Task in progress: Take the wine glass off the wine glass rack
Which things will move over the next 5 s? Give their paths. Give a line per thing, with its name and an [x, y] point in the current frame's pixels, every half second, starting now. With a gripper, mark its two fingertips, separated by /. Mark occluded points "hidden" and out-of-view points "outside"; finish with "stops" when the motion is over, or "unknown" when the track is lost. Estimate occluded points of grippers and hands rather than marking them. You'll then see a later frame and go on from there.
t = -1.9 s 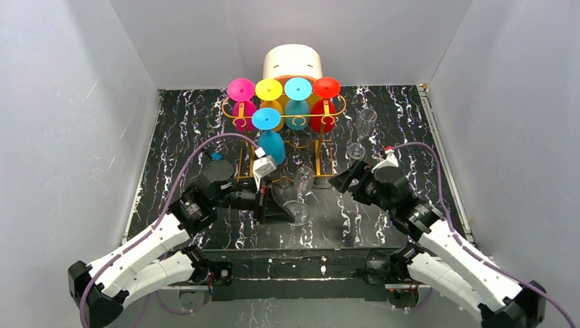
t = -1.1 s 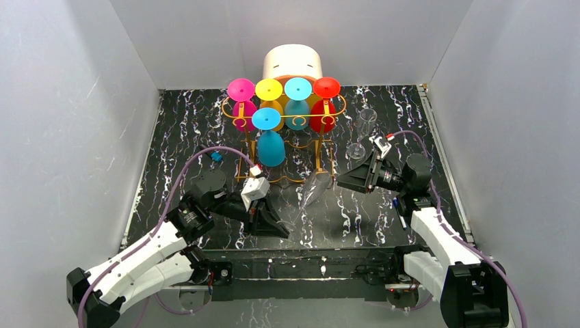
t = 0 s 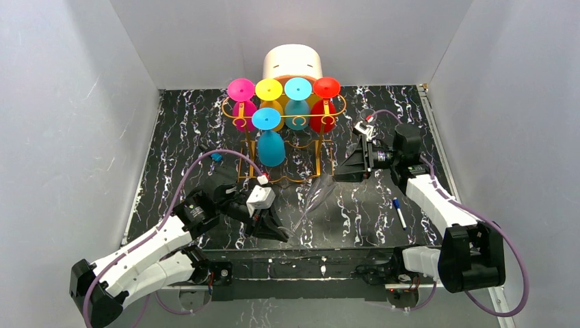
clear champagne flute: [314, 198] [317, 199] [321, 200] [320, 200] [320, 200] [320, 199] [321, 199] [330, 191] [342, 182] [371, 172] [390, 159]
robot's left gripper: [288, 238]/[288, 239] [287, 239]/[287, 239] [288, 233]/[288, 233] [284, 227]/[284, 227] [283, 226]/[283, 227] [281, 227]/[281, 228] [278, 222]/[275, 231] [278, 214]/[275, 235] [269, 196]/[275, 226] [254, 182]/[272, 202] [242, 180]/[263, 197]
robot's right gripper: [334, 171]/[332, 178] [337, 177]/[333, 182] [335, 178]/[333, 181] [334, 181]/[333, 182] [333, 181]/[332, 182] [332, 183]/[332, 183] [333, 186]/[332, 186] [332, 185]/[332, 185] [334, 178]/[334, 178] [354, 167]/[356, 167] [382, 156]/[384, 156]

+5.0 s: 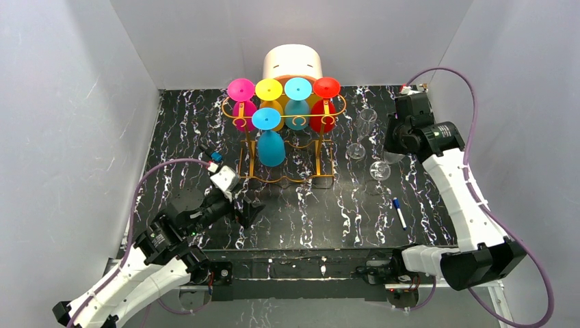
clear champagne flute: [391, 158] [394, 148] [389, 144] [388, 138] [387, 135] [386, 134] stops
robot's left gripper: [244, 183]/[264, 203] [240, 182]/[261, 200] [231, 179]/[254, 197] [229, 179]/[252, 196] [228, 177]/[252, 194] [224, 172]/[249, 189] [224, 170]/[249, 187] [224, 170]/[249, 187] [224, 171]/[249, 186] [214, 170]/[242, 180] [193, 175]/[223, 174]
robot's right gripper: [387, 145]/[390, 146] [393, 133]/[396, 134] [390, 128]/[392, 129] [387, 120]/[390, 120] [388, 118]/[390, 119] [386, 117]/[389, 118] [384, 112]/[389, 113] [384, 110]/[389, 111] [386, 106]/[393, 109] [371, 130]/[381, 136] [354, 146]/[361, 151]

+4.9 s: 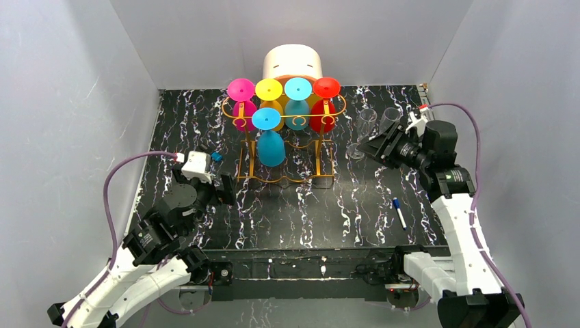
blue wine glass: [270, 139] [270, 139] [270, 139] [268, 138] [268, 138] [270, 138] [270, 138] [268, 137] [278, 133] [288, 130] [285, 132]
robot's left gripper: [205, 172]/[234, 177] [193, 176]/[223, 173] [195, 173]/[225, 169] [194, 174]/[223, 168] [193, 173]/[223, 168] [192, 170]/[221, 164] [199, 170]/[228, 166] stops
robot's right gripper: [358, 145]/[365, 151] [333, 147]/[340, 151] [269, 142]/[284, 143] [261, 123]/[277, 126] [265, 119]/[280, 122] [270, 115]/[286, 118] [269, 114]/[284, 116] [267, 114]/[276, 116] [273, 110]/[275, 111] [279, 110]/[280, 110] [274, 114]/[275, 114]

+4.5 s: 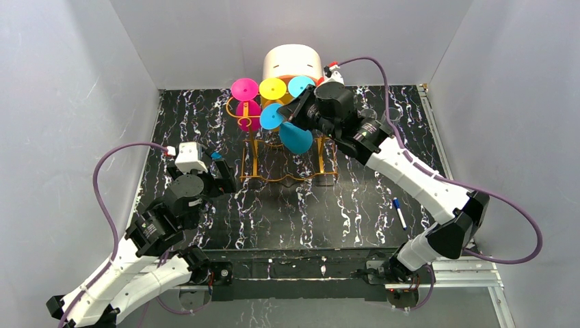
blue wine glass: [288, 130] [285, 133] [282, 135] [278, 138] [274, 147] [285, 166] [301, 183] stops
robot's left gripper: [202, 169]/[231, 167] [201, 169]/[231, 167] [199, 167]/[229, 165] [204, 167]/[234, 167] [212, 169]/[240, 174] [196, 172]/[225, 180] [249, 185]/[270, 201] [283, 194]/[295, 206] [292, 191]/[297, 195] [299, 198]/[299, 198] [300, 202]/[300, 202]
robot's right gripper: [280, 110]/[280, 110] [274, 114]/[275, 114] [275, 114]/[275, 114] [274, 117]/[275, 118] [267, 126]/[267, 127] [271, 157]/[271, 157] [314, 183]/[314, 183] [308, 179]/[308, 178] [305, 181]/[305, 181] [304, 182]/[304, 182] [300, 185]/[300, 185]

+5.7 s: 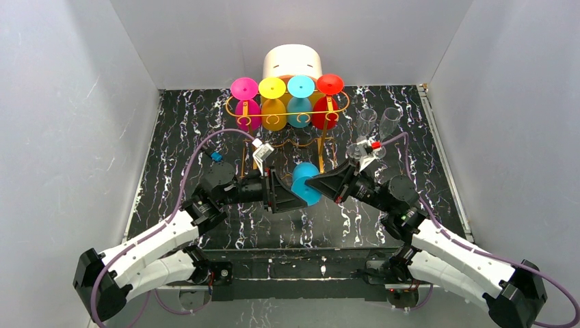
blue wine glass: [305, 183] [304, 182] [300, 184] [295, 181] [296, 186] [300, 196] [304, 195] [308, 199] [310, 200] stops
robot's left gripper: [304, 199]/[306, 203] [307, 193]/[308, 195] [305, 195]/[305, 195] [296, 196]/[296, 196] [297, 216]/[297, 216] [288, 228]/[288, 228] [289, 232]/[289, 232] [289, 235]/[289, 235] [290, 235]/[290, 235] [289, 234]/[289, 234] [290, 226]/[287, 234]
robot's right gripper: [306, 179]/[306, 179] [305, 178]/[305, 178] [302, 178]/[302, 178] [310, 160]/[319, 157] [328, 157]/[345, 162] [336, 157]/[339, 163] [331, 171]/[328, 173] [321, 180]/[318, 180] [319, 177]/[318, 178] [321, 182]/[319, 182] [315, 184]/[315, 184]

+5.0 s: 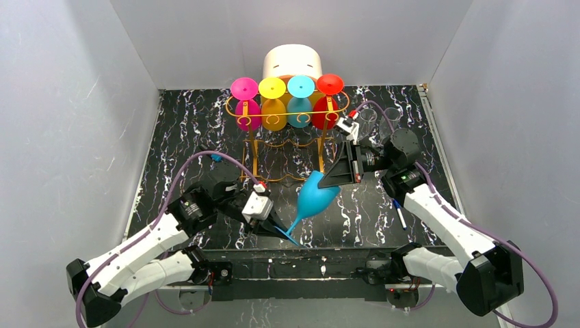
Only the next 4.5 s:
blue wine glass: [313, 201] [306, 190] [328, 184] [359, 175] [392, 169] [400, 165] [405, 160] [404, 155] stops
robot's left gripper: [290, 233]/[289, 234] [274, 192]/[281, 223] [249, 174]/[271, 191] [239, 171]/[264, 181] [238, 174]/[263, 185] [235, 179]/[261, 190] [231, 181]/[257, 191] [233, 182]/[259, 192] [234, 183]/[260, 192] [223, 185]/[250, 189]
robot's right gripper: [316, 185]/[316, 185] [311, 174]/[311, 174] [329, 169]/[329, 169] [361, 157]/[361, 157] [402, 150]/[402, 150] [413, 144]/[413, 144] [403, 138]/[404, 138] [399, 132]/[408, 136] [395, 117]/[409, 122] [366, 137]/[384, 140]

